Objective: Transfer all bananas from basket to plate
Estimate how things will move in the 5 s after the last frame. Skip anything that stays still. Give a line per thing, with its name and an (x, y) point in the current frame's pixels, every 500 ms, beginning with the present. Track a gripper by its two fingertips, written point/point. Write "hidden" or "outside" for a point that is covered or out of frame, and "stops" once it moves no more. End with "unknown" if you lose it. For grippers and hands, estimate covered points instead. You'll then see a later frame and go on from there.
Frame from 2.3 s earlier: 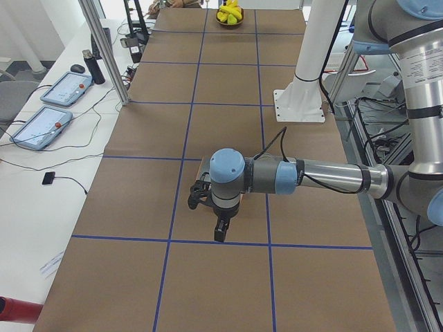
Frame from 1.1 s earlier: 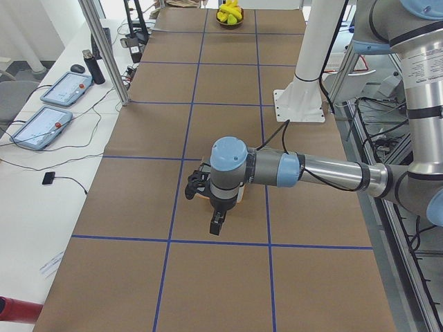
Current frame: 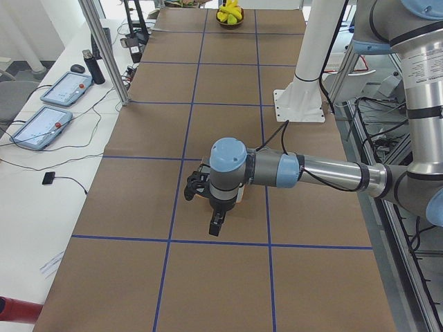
yellow banana: (230, 11) (230, 11) (230, 11) (230, 11) (230, 10) (230, 7) (224, 6) (218, 5) (213, 11) (208, 18) (204, 26)
robot's left gripper: (216, 232)/(224, 209) (217, 234)/(225, 210) (218, 234)/(226, 210) (219, 234)/(226, 211) (219, 235)/(227, 212) (219, 236)/(227, 212) (215, 232)/(224, 208) (192, 212)/(206, 192) (174, 164)/(190, 146) (180, 127)/(194, 109) (186, 95)/(198, 78)
robot's right gripper: (224, 7)/outside (226, 9)/(228, 2) (227, 13)/(229, 5) (228, 15)/(229, 9) (226, 14)/(227, 10) (225, 10)/(226, 6) (221, 3)/outside (207, 4)/(208, 1) (195, 10)/(196, 9) (190, 19)/(193, 19) (191, 26)/(195, 26)

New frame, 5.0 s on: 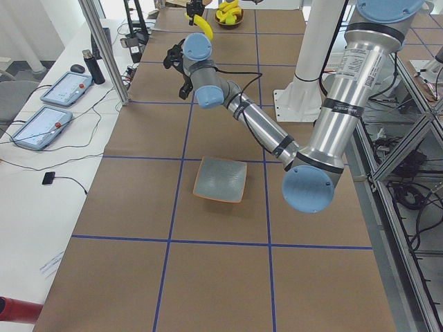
yellow banana: (204, 26) (206, 31) (209, 37) (212, 41) (214, 41) (215, 40) (217, 38) (220, 37) (220, 38) (219, 39) (220, 61)
robot's left gripper: (186, 95)/(198, 78) (198, 75)/(207, 58) (207, 66)/(216, 49) (214, 60)/(223, 44) (222, 54)/(232, 38) (223, 52)/(233, 36) (225, 52)/(235, 36) (227, 50)/(235, 38) (229, 48)/(233, 41) (229, 50)/(233, 43) (231, 61)/(234, 53)
robot's right gripper: (191, 26)/(195, 26) (196, 35)/(201, 34) (198, 42)/(202, 40) (199, 44)/(204, 42) (200, 46)/(204, 45) (208, 46)/(211, 46) (215, 46)/(218, 46) (217, 45)/(219, 45) (218, 44)/(219, 44) (214, 39)/(218, 39) (204, 33)/(208, 33)

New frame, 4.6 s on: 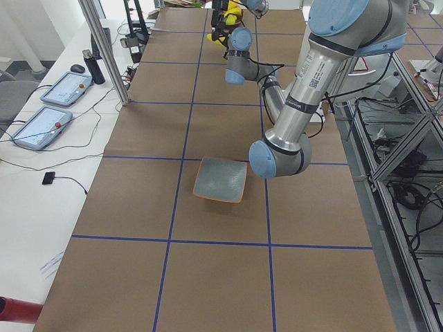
yellow banana: (219, 39) (220, 65) (220, 90) (224, 120) (229, 150) (226, 166) (221, 174) (219, 179) (222, 178) stops
robot's left gripper: (229, 51)/(233, 43) (231, 63)/(235, 56) (227, 88)/(230, 80) (227, 127)/(230, 119) (231, 156)/(234, 148) (228, 169)/(231, 162) (225, 175)/(229, 166) (221, 169)/(229, 154) (220, 160)/(227, 145) stops
robot's right gripper: (213, 37)/(217, 38) (202, 33)/(206, 32) (193, 29)/(195, 24) (196, 21)/(196, 15) (203, 14)/(201, 7) (214, 8)/(211, 2) (222, 5)/outside (224, 6)/(220, 0) (228, 6)/(223, 1) (236, 9)/(233, 3) (236, 11)/(234, 6)

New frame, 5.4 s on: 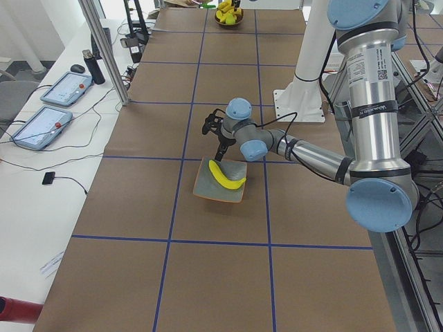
yellow banana: (234, 12) (233, 12) (232, 12) (230, 12) (227, 11) (221, 6) (213, 2) (207, 4) (200, 5) (198, 11) (200, 22)
robot's left gripper: (218, 159)/(226, 143) (218, 159)/(226, 143) (218, 159)/(226, 143) (218, 158)/(226, 143) (218, 159)/(226, 143) (218, 158)/(226, 142) (215, 149)/(223, 133) (210, 126)/(217, 110) (210, 94)/(216, 76) (215, 74)/(216, 54) (215, 62)/(213, 42)
robot's right gripper: (235, 12)/(233, 7) (236, 14)/(233, 9) (236, 14)/(233, 10) (235, 14)/(233, 11) (234, 13)/(232, 10) (231, 5)/(229, 2) outside outside outside (205, 10)/(203, 10) (205, 21)/(203, 21)

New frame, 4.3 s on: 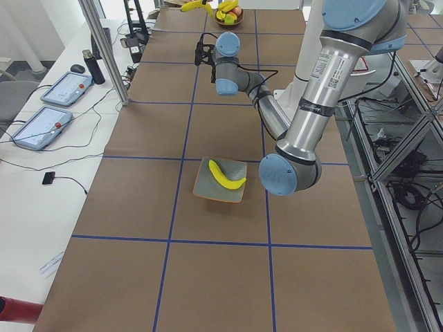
yellow banana: (197, 6) (199, 17) (201, 28) (204, 37) hidden hidden hidden (229, 48) stops
robot's left gripper: (213, 79)/(216, 60) (215, 66)/(214, 46) (216, 57)/(213, 37) (215, 53)/(211, 34) (214, 53)/(209, 33) (212, 53)/(208, 34) (213, 54)/(209, 37) (213, 52)/(211, 39) stops
robot's right gripper: (204, 5)/(202, 5) (205, 15)/(203, 16) (207, 28)/(206, 29) (215, 40)/(213, 41) (224, 46)/(221, 48) (232, 49)/(230, 50) (235, 49)/(232, 51) (235, 49)/(232, 51) (235, 49)/(232, 51) (236, 45)/(232, 48) (236, 41)/(230, 46)

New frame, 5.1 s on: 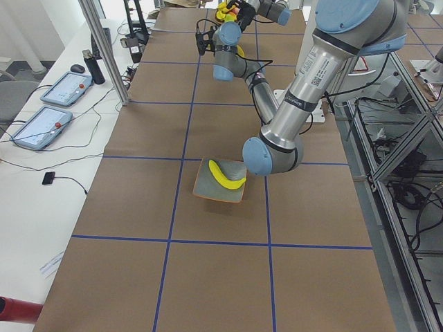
yellow banana: (230, 47) (226, 60) (223, 77) (222, 107) (221, 137) (219, 163) (217, 179) (217, 181) stops
robot's left gripper: (213, 51)/(212, 43) (213, 57)/(212, 49) (213, 79)/(211, 71) (210, 113)/(209, 105) (204, 140)/(203, 133) (196, 163)/(196, 156) (197, 179)/(197, 173) (201, 181)/(200, 175) (201, 181)/(201, 166) (205, 162)/(206, 147) (205, 156)/(207, 141)
robot's right gripper: (233, 40)/(227, 45) (214, 39)/(211, 41) (200, 35)/(198, 34) (199, 27)/(196, 24) (202, 20)/(198, 16) (203, 13)/(199, 8) (205, 10)/(201, 6) (207, 8)/(202, 4) (208, 7)/(203, 3) (211, 7)/(206, 2) (224, 5)/outside

